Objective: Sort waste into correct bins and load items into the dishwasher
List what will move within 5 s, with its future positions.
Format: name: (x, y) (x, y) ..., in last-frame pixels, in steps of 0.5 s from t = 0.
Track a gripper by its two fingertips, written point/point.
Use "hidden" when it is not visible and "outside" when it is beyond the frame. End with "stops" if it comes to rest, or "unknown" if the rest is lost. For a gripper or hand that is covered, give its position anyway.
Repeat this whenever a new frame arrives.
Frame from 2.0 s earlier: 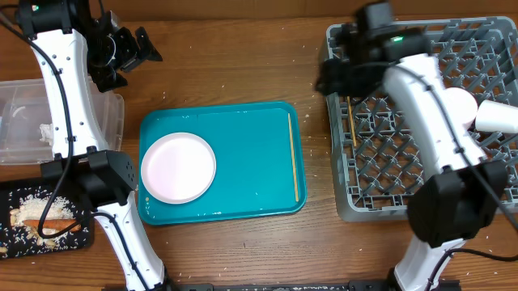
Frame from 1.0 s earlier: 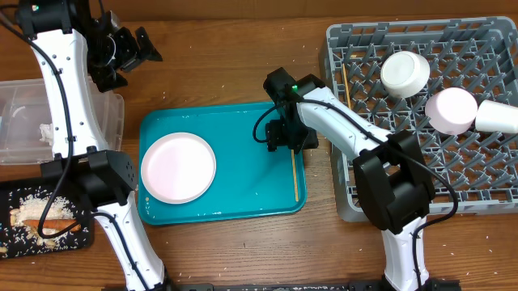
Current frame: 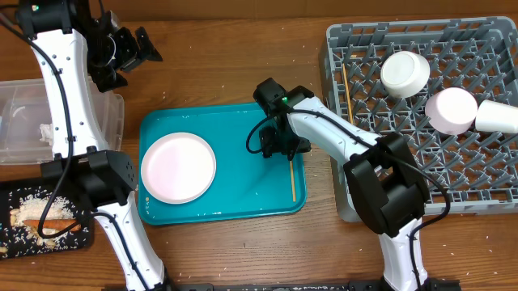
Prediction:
wooden chopstick: (291, 157) (303, 128) (316, 99) (329, 94) (341, 94) (346, 95) stops
pink plate: (178, 168) (178, 168) (178, 168) (178, 168) (178, 168) (178, 168) (178, 168) (178, 168) (186, 165) (200, 159) (214, 153)
robot's right gripper: (270, 153)/(295, 149) (284, 153)/(285, 153) (303, 99)/(303, 99) (376, 62)/(376, 62) (343, 78)/(363, 78) (311, 84)/(337, 85) (216, 140)/(252, 134) (197, 178)/(231, 167) (200, 177)/(231, 171) (218, 176)/(227, 175) (245, 155)/(245, 155)

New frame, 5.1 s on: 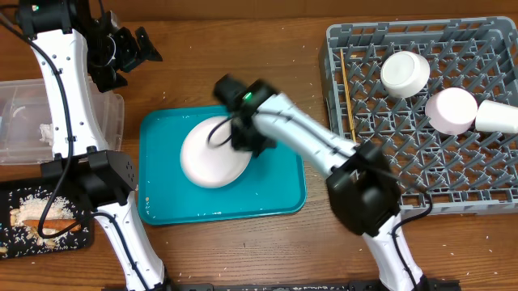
pink plate: (216, 152) (340, 72) (400, 38) (391, 52) (381, 61) stops
robot's right gripper: (253, 147)/(253, 147) (396, 65)/(396, 66) (451, 50)/(451, 50) (434, 66)/(434, 66) (419, 71)/(420, 71) (383, 62)/(415, 68) (402, 98)/(448, 119) (387, 159)/(424, 186) (378, 170)/(411, 198) (371, 156)/(404, 184) (358, 133)/(393, 136)

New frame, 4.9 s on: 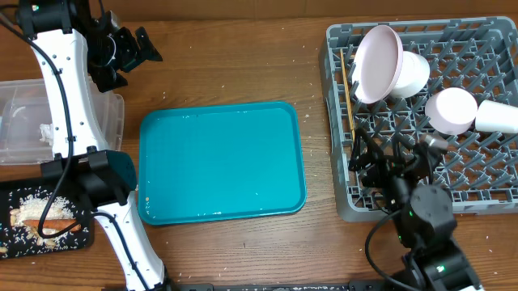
robot's left gripper: (130, 82)/(162, 58) (130, 82)/(162, 58) (130, 82)/(162, 58) (130, 82)/(162, 58) (130, 82)/(162, 58) (130, 82)/(162, 58) (130, 82)/(162, 58) (130, 82)/(162, 59) (142, 72)/(177, 57) (163, 62)/(202, 58) (148, 37)/(194, 42)
robot's right gripper: (358, 131)/(393, 137) (359, 156)/(395, 148) (358, 165)/(397, 156) (351, 173)/(394, 160) stops

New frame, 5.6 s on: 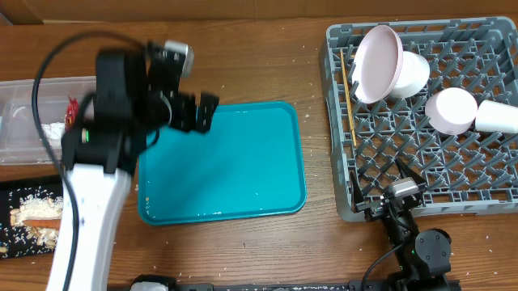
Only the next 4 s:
robot's left gripper: (173, 92)/(216, 104) (153, 157)/(198, 167) (151, 167)/(195, 173) (139, 170)/(184, 172) (129, 172)/(175, 171) stops

